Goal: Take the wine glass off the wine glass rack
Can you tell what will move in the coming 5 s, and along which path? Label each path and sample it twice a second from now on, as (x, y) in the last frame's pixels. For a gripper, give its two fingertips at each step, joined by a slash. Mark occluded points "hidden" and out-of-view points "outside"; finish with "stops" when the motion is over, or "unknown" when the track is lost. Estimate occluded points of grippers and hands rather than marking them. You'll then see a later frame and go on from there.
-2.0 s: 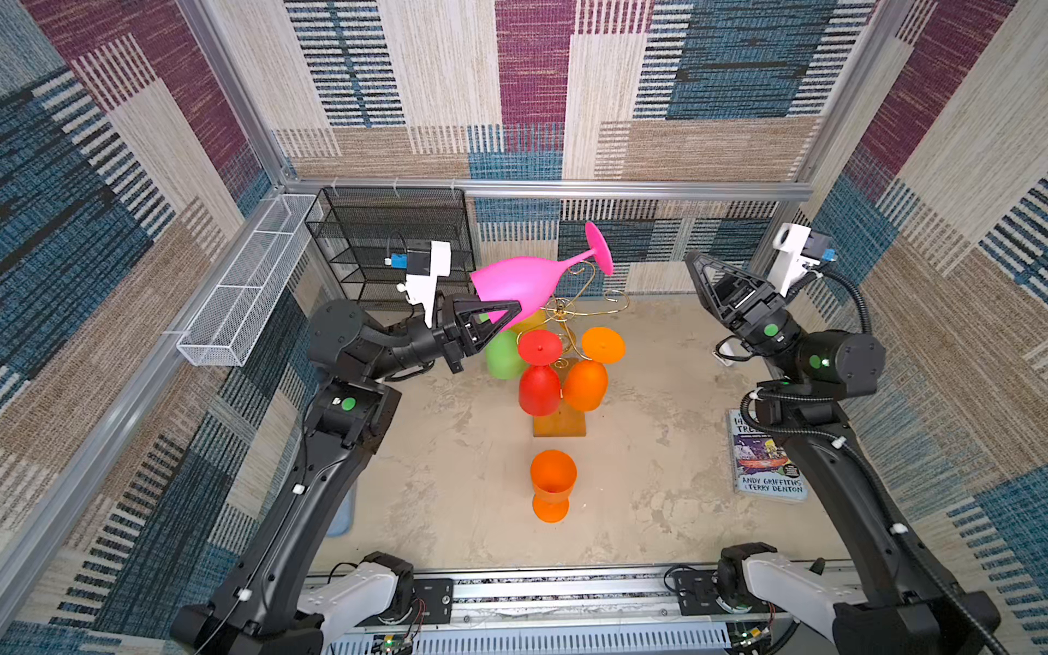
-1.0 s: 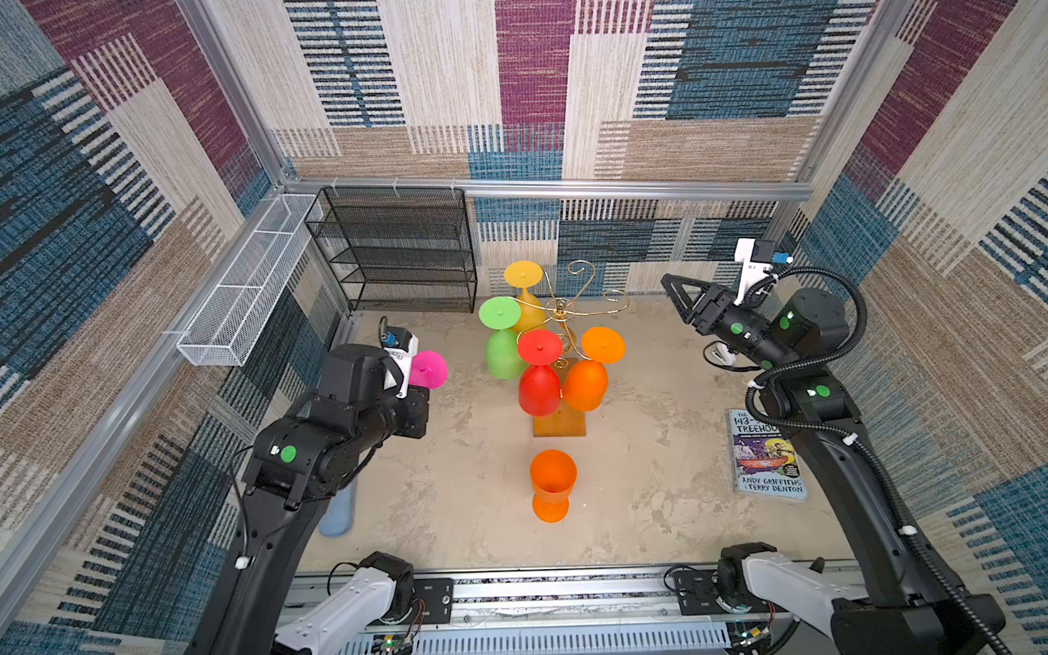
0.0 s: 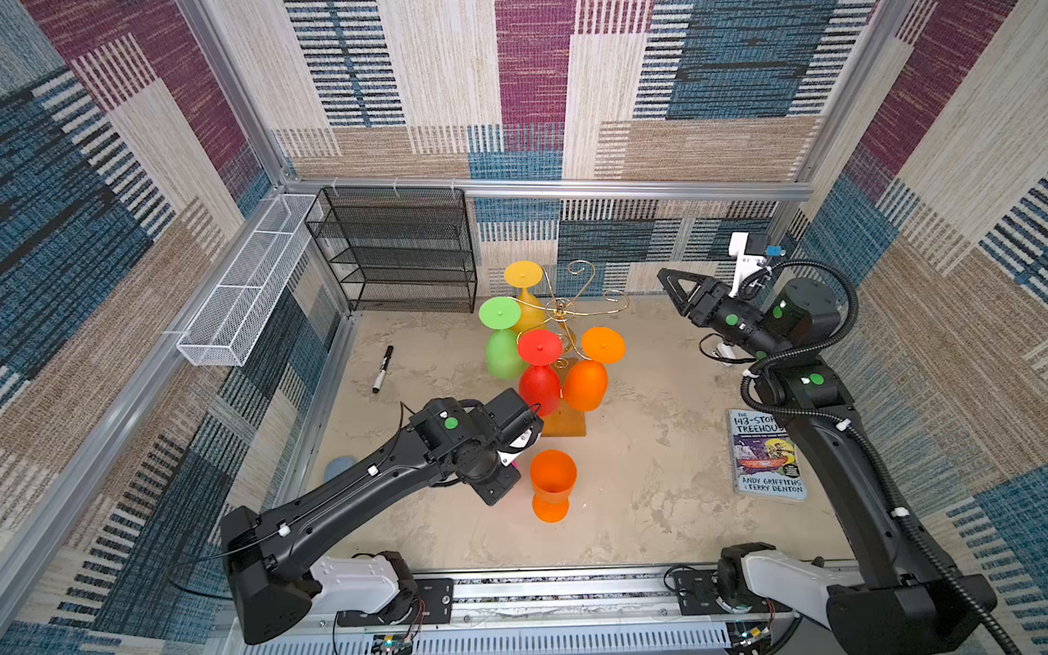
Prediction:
robot's left gripper: (497, 480)/(498, 481) (504, 488)/(505, 490) (511, 485)/(517, 493) (502, 457)/(517, 476) (467, 381)/(493, 400) (468, 337)/(508, 358) stops
robot's right gripper: (660, 272)/(670, 275) (659, 274)/(669, 277) (660, 275)/(670, 278) (661, 281)/(670, 283) (637, 325)/(642, 329) (621, 336)/(625, 341) (615, 341)/(617, 344) (614, 342)/(614, 343) (614, 339)/(614, 339) (613, 337)/(613, 337) (605, 330)/(605, 331)

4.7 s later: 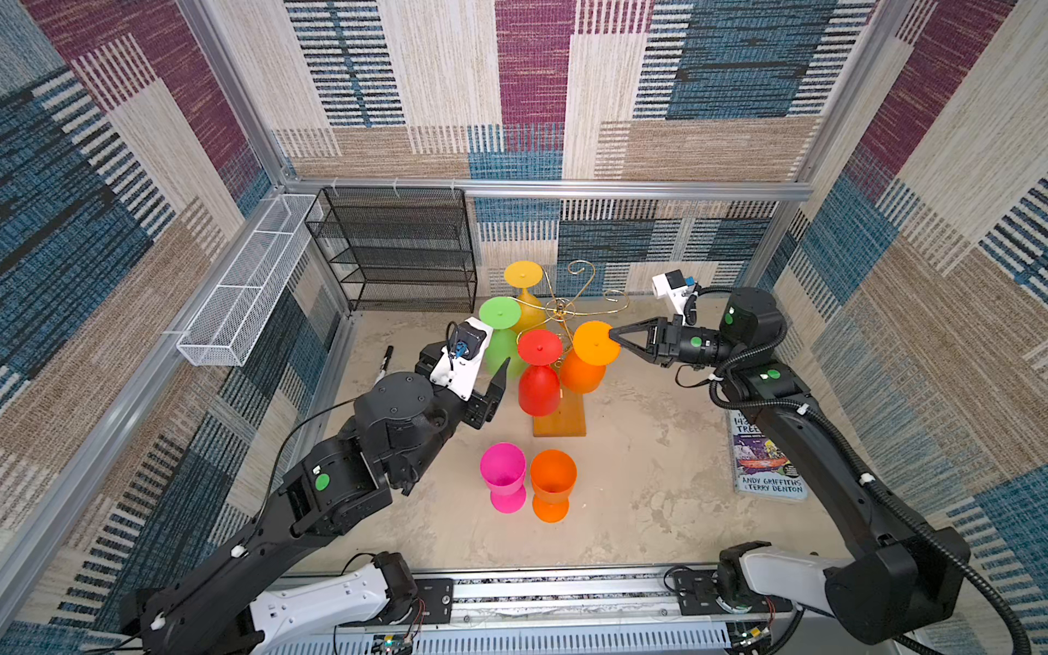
orange wine glass: (588, 357) (584, 352) (584, 349) (585, 348) (594, 349) (623, 344) (665, 326) (665, 303) (635, 313) (618, 311) (609, 309)
robot's left gripper: (467, 338)/(508, 360) (466, 339)/(506, 361) (464, 341)/(504, 363) (464, 342)/(503, 363) (465, 342)/(504, 364) (466, 342)/(505, 363) (485, 326)/(519, 345) (549, 318)/(568, 342) (561, 310)/(567, 336) stops
robot's right gripper: (610, 334)/(610, 335) (604, 327)/(604, 327) (602, 319)/(602, 319) (603, 317)/(603, 317) (611, 319)/(611, 320) (647, 327)/(647, 327) (696, 317)/(696, 317) (707, 305)/(707, 304) (698, 317)/(697, 316) (685, 313)/(683, 313) (670, 293)/(669, 293)

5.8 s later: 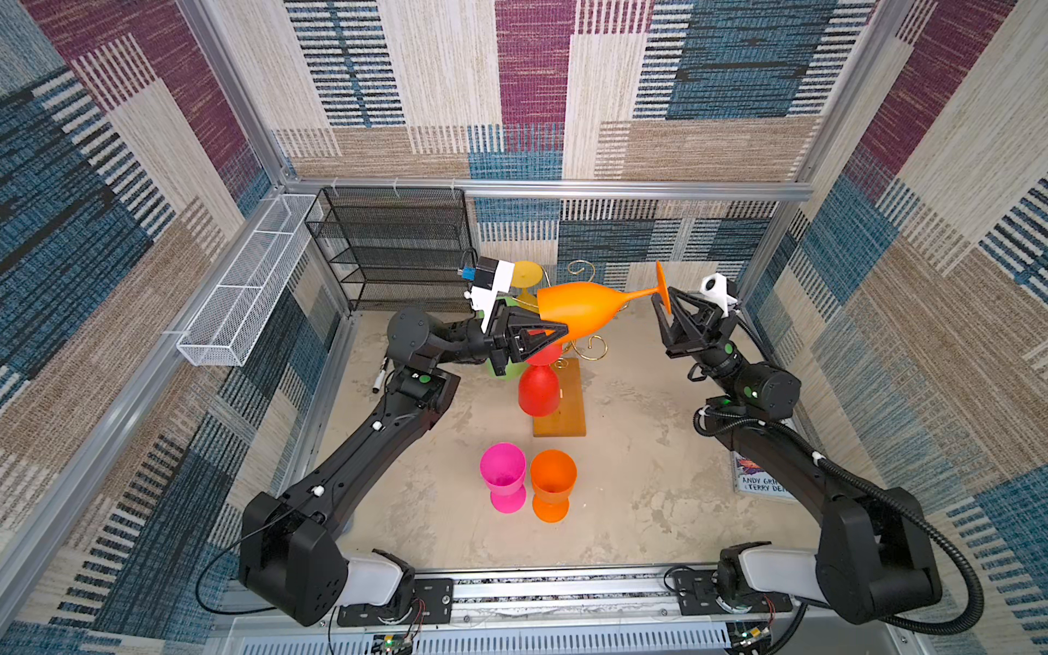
orange wine glass: (596, 306) (537, 289) (434, 285) (421, 350) (448, 409) (457, 434) (459, 444) stops
robot's left gripper: (567, 327)/(567, 328) (542, 320)/(543, 322) (410, 314)/(412, 314) (434, 368)/(436, 368) (466, 422)/(468, 423) (473, 441)/(475, 441) (476, 448)/(477, 448) (468, 442)/(485, 448) (466, 400)/(485, 406) (533, 365)/(546, 361) (501, 346)/(519, 344)
robot's right gripper: (669, 291)/(654, 296) (736, 284)/(719, 277) (706, 296)/(719, 301) (689, 299)/(703, 307) (680, 303)/(693, 312) (678, 304)/(691, 313) (678, 304)/(691, 313) (676, 305)/(689, 314) (675, 307)/(688, 316) (673, 310)/(684, 316) (593, 332)/(600, 330)

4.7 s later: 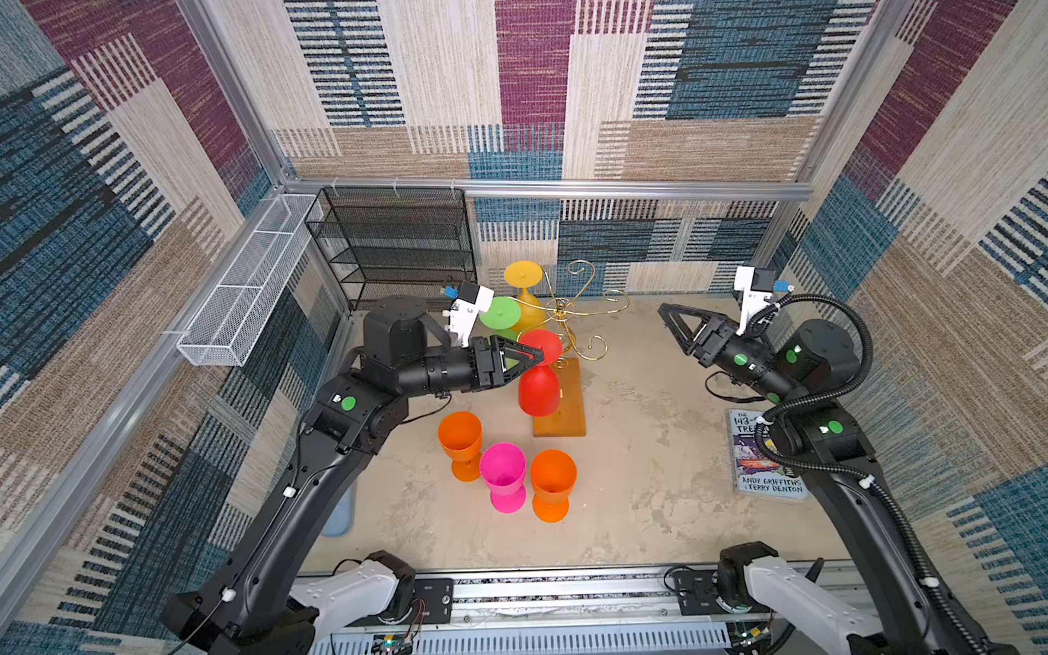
red wine glass: (539, 373) (539, 373) (539, 373) (539, 373) (539, 373) (541, 368) (543, 355) (539, 354) (530, 352) stops
robot's left gripper: (529, 360)/(542, 356) (468, 338)/(494, 336) (444, 336)/(473, 336) (443, 339)/(472, 339) (441, 343)/(470, 343) (438, 346)/(467, 346) (440, 348)/(468, 348) stops
robot's right gripper: (660, 308)/(669, 309) (564, 350)/(571, 347) (552, 357)/(561, 359) (549, 354)/(558, 359) (546, 352)/(551, 355) (549, 351)/(551, 352) (553, 351)/(554, 351) (553, 348)/(554, 349) (547, 343)/(548, 344) (546, 335)/(546, 336) (548, 330)/(548, 331)

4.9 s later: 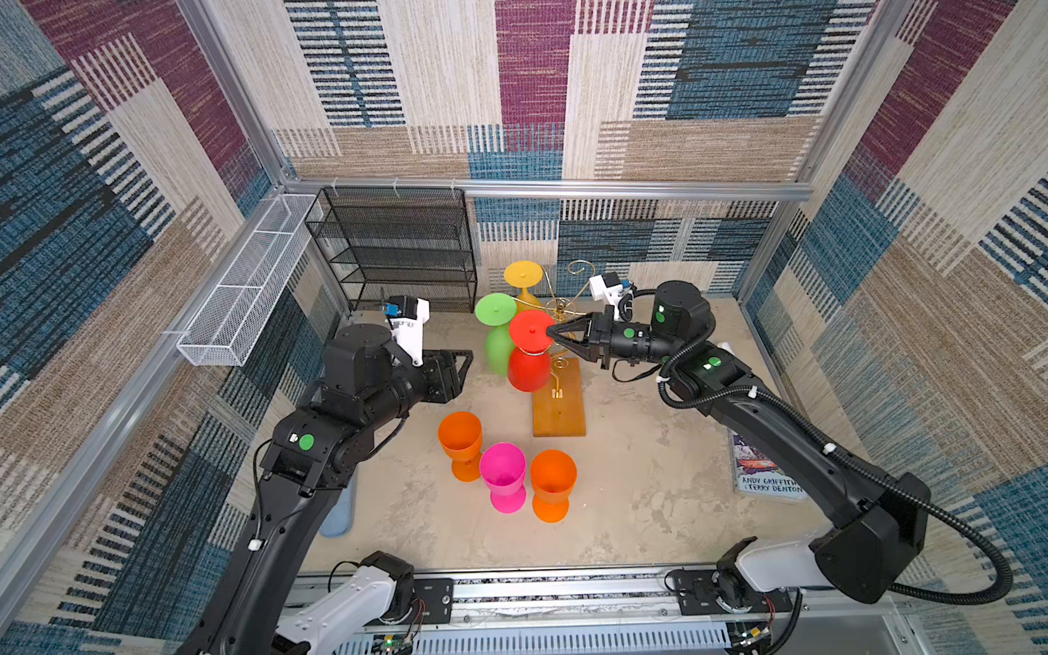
red wine glass: (530, 350) (534, 350) (530, 347) (533, 351) (526, 356) (523, 357) (527, 353) (532, 349) (540, 355) (551, 365) (561, 389)
robot's right gripper: (548, 331)/(548, 332) (553, 327)/(553, 328) (553, 320)/(553, 321) (553, 323)/(553, 325) (541, 328)/(541, 329) (538, 327)/(538, 328) (542, 324)/(542, 325) (545, 320)/(545, 321) (552, 323)/(553, 324) (567, 337)/(567, 338) (580, 365)/(581, 366)

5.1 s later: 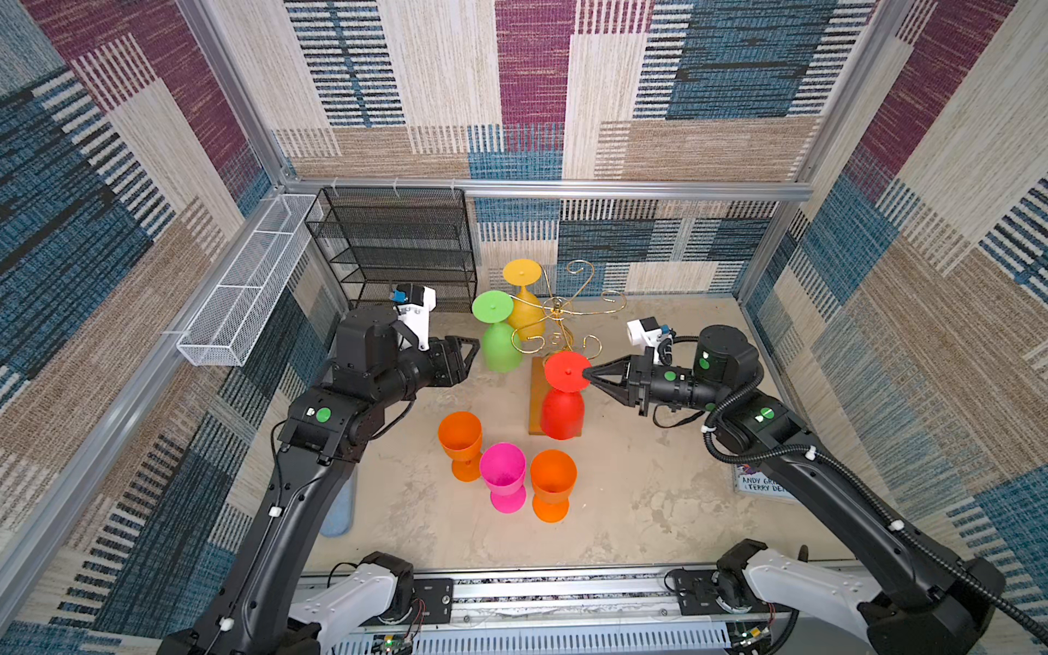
red wine glass: (563, 395) (571, 395) (573, 367) (573, 341) (565, 329) (556, 326) (548, 324) (539, 323) (535, 323) (472, 262) (390, 313)
robot's left gripper: (454, 345)/(479, 344) (454, 336)/(479, 335) (468, 324)/(492, 325) (502, 318)/(513, 323) (506, 315)/(506, 332) (507, 315)/(503, 335) (505, 326)/(503, 335) (498, 339)/(498, 341) (496, 340)/(495, 342) (453, 293)/(454, 294) (402, 317)/(405, 316)
robot's right gripper: (584, 374)/(584, 375) (600, 388)/(600, 388) (615, 371)/(614, 370) (629, 363)/(628, 362) (622, 352)/(621, 351) (613, 350)/(611, 349) (612, 343)/(611, 342) (615, 315)/(609, 313) (622, 314)/(605, 315) (657, 289)/(659, 290) (665, 302)/(681, 306)

